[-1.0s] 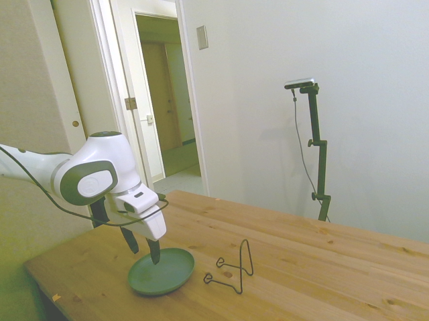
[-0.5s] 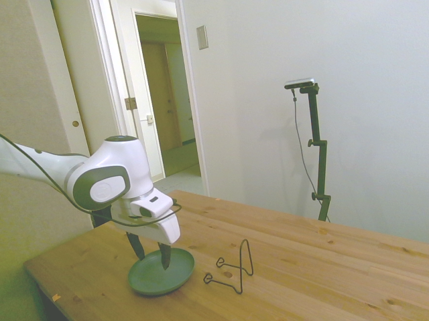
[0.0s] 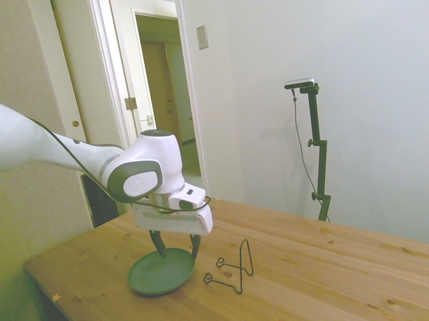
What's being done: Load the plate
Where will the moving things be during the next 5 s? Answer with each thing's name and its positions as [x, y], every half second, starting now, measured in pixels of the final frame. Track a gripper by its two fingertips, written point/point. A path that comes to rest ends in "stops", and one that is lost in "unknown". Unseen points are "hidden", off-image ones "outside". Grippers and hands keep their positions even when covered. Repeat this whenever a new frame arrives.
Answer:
green plate: [162, 272] [162, 272] [162, 272] [162, 272] [161, 272] [160, 271] [159, 270] [162, 264] [169, 255] [193, 239] [212, 238]
robot gripper: [164, 258]/[193, 262] [175, 258]/[204, 263] [177, 263]/[205, 271] [172, 265]/[201, 273] [171, 266]/[196, 272] [180, 270]/[193, 272] [187, 270]/[190, 272] [188, 260]/[191, 261] [192, 246]/[195, 248] [208, 226]/[211, 227] [223, 221]/[227, 222]

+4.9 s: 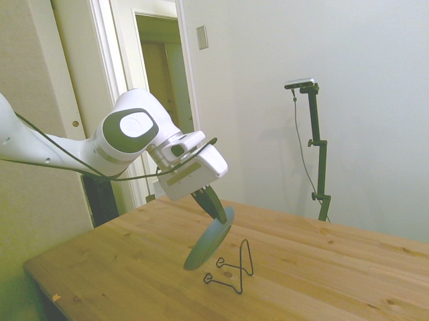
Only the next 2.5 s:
green plate: [209, 239] [222, 235] [230, 229] [233, 231] [231, 239] [229, 245]
robot gripper: [221, 222]/[225, 223] [231, 217]/[235, 217] [237, 207]/[240, 207] [238, 208]/[241, 208] [236, 216]/[239, 216] [235, 223]/[238, 223]

